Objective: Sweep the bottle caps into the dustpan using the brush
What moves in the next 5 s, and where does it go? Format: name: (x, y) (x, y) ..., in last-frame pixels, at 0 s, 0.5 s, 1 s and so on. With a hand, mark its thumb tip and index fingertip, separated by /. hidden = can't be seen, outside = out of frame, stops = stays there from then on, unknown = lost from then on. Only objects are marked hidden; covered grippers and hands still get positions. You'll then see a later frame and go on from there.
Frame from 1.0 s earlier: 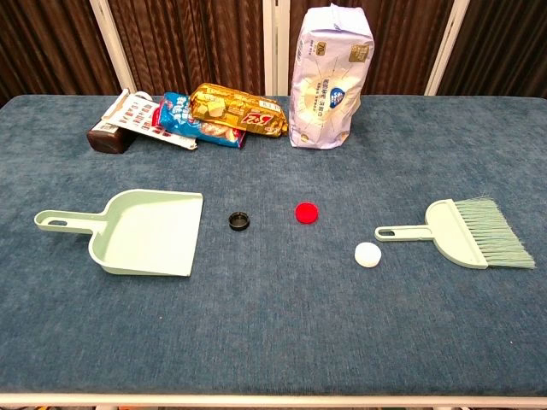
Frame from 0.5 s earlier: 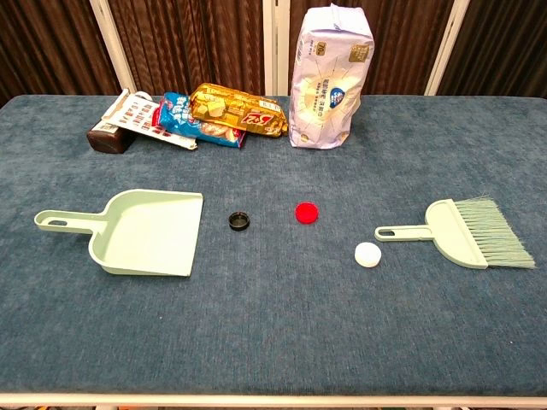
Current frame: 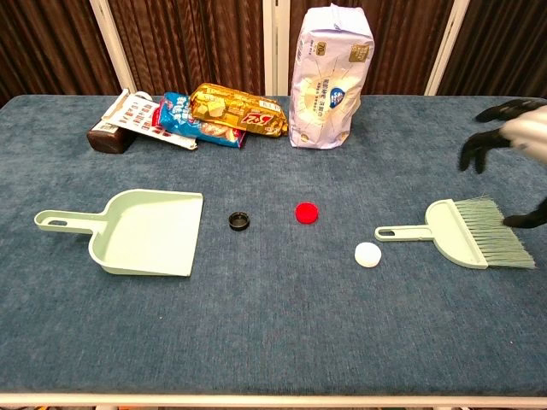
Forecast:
pale green hand brush: (462, 234) (462, 234) (462, 235) (463, 235) (468, 225) (503, 146) (500, 148) (499, 155) (500, 163) (474, 184) (417, 214)
pale green dustpan: (135, 231) (135, 231) (135, 231) (135, 231) (135, 231) (135, 231) (135, 231) (135, 231) (137, 231) (148, 231) (161, 225)
left robot hand: outside outside outside outside outside outside (36, 234)/(64, 190) (67, 244)/(85, 210) (78, 237)/(87, 212) (92, 234)/(98, 213) (105, 224)/(113, 204)
right robot hand: (505, 221)/(462, 168) (432, 250)/(399, 214) (419, 248)/(397, 221) (415, 248)/(398, 228) (421, 229)/(404, 209) (456, 137)/(444, 112) (454, 133)/(443, 111) (455, 141)/(444, 119) (455, 148)/(444, 126) (433, 165)/(422, 142) (380, 192)/(370, 167)

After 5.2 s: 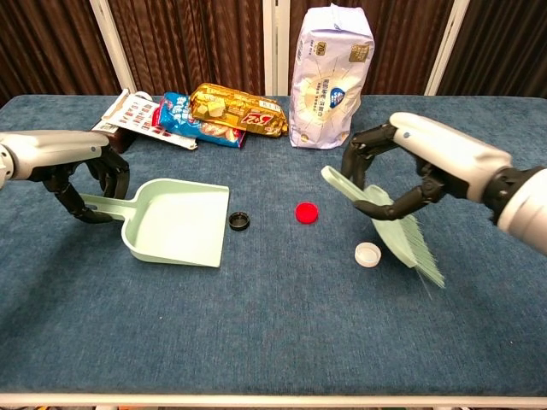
pale green hand brush: (391, 225) (327, 213) (290, 208) (257, 208) (270, 183) (336, 202) (266, 193) (321, 174) (407, 201) (428, 224) (428, 224)
pale green dustpan: (165, 221) (174, 223) (207, 230) (237, 234) (241, 231) (232, 224) (242, 225) stops
black bottle cap: (238, 221) (244, 221) (265, 225) hidden (274, 233) (265, 227) (260, 230) (254, 229) stops
red bottle cap: (306, 213) (305, 214) hidden hidden (259, 216) (249, 210) hidden (252, 206) stops
white bottle cap: (368, 255) (344, 253) (308, 253) (287, 258) (276, 255) (268, 247) (266, 248) (259, 248) stops
left robot hand: (109, 219)/(118, 199) (121, 220)/(128, 202) (155, 225)/(162, 207) (184, 229)/(191, 209) (190, 225)/(196, 206) (181, 220)/(186, 202) (191, 220)/(197, 202) (192, 216)/(208, 180) (137, 181)/(158, 128) outside outside
right robot hand: (355, 204)/(346, 178) (288, 192)/(282, 167) (255, 184)/(248, 160) (220, 179)/(215, 153) (238, 155)/(232, 128) (306, 177)/(299, 152) (236, 167)/(230, 141) (288, 153)/(280, 127) (389, 183)/(369, 153) (486, 168)/(461, 119) outside

